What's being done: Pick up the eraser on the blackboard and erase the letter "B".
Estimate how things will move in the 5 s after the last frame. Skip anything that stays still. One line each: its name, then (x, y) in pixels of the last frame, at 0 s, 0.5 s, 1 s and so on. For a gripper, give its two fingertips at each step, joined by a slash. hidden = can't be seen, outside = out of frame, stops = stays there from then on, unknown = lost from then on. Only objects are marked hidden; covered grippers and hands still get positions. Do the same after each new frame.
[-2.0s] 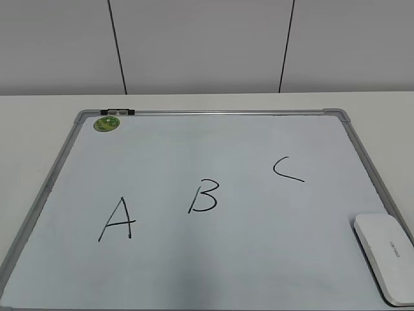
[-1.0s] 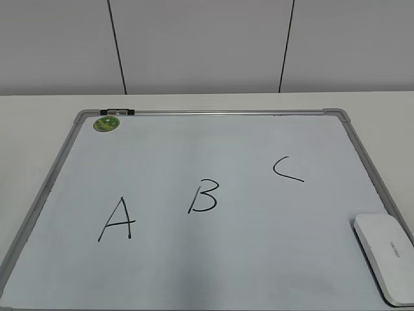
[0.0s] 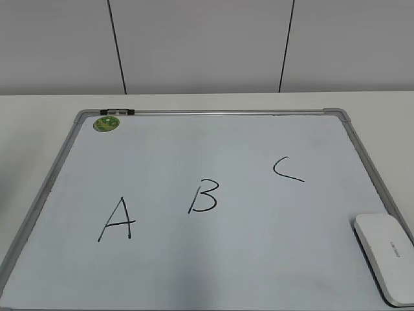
robot's left gripper: outside outside (17, 128)/(34, 127) (41, 147)/(55, 148) (56, 156)/(69, 156) (64, 167)/(77, 167) (71, 167)/(74, 167) (73, 168)/(74, 168) stops
robot's right gripper: outside outside outside outside outside outside outside outside outside outside (405, 259)/outside

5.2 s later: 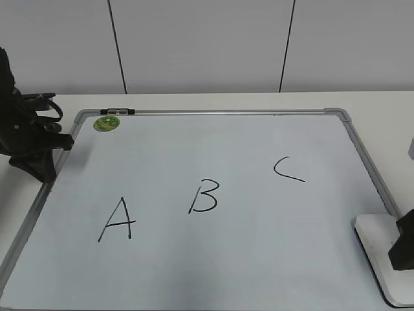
white board eraser: (390, 259) (390, 259) (391, 259) (391, 259) (392, 259) (383, 244) (375, 228) (351, 209) (272, 181) (242, 182) (228, 186)
robot's right gripper: (396, 264)/outside (385, 249)/outside (380, 254)/outside (371, 261)/outside (363, 263)/(411, 260) (369, 264)/(405, 261) (363, 265)/(400, 265) (328, 196)/(363, 195) (248, 179)/(278, 174) (222, 182)/(248, 176) (215, 188)/(242, 181)

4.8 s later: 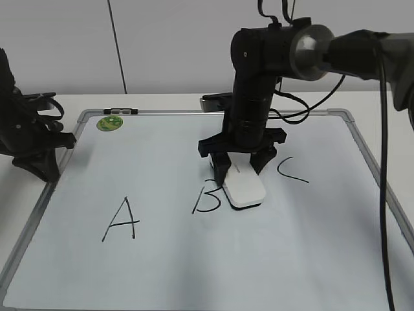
white board eraser: (237, 181) (213, 194) (176, 217) (179, 188) (264, 137) (348, 176) (391, 196) (390, 193) (384, 190) (381, 187) (378, 185)
robot's right gripper: (219, 186)/(246, 179) (196, 199)/(222, 189) (155, 222)/(185, 212) (150, 181)/(181, 172) (259, 124)/(290, 119) (349, 164)/(385, 162) (377, 196)/(413, 197) (373, 197)/(406, 199) (364, 193)/(396, 195) (360, 182)/(390, 184) (359, 185)/(390, 186)

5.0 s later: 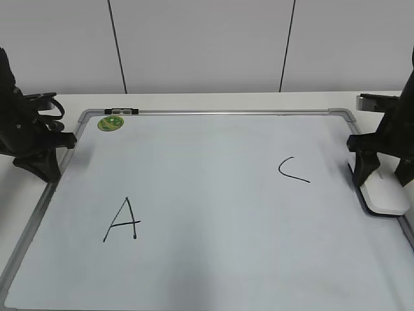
robot's left gripper: (78, 168)/(80, 168) (78, 168)/(80, 168) (70, 159)/(84, 158) (52, 133)/(79, 132) (38, 108)/(67, 106) (4, 94)/(38, 92) outside outside outside outside outside
robot's right gripper: (359, 184)/(390, 186) (356, 187)/(390, 189) (356, 169)/(393, 171) (356, 161)/(391, 165) (375, 132)/(412, 136) (371, 121)/(411, 126) (382, 122)/outside outside outside outside outside

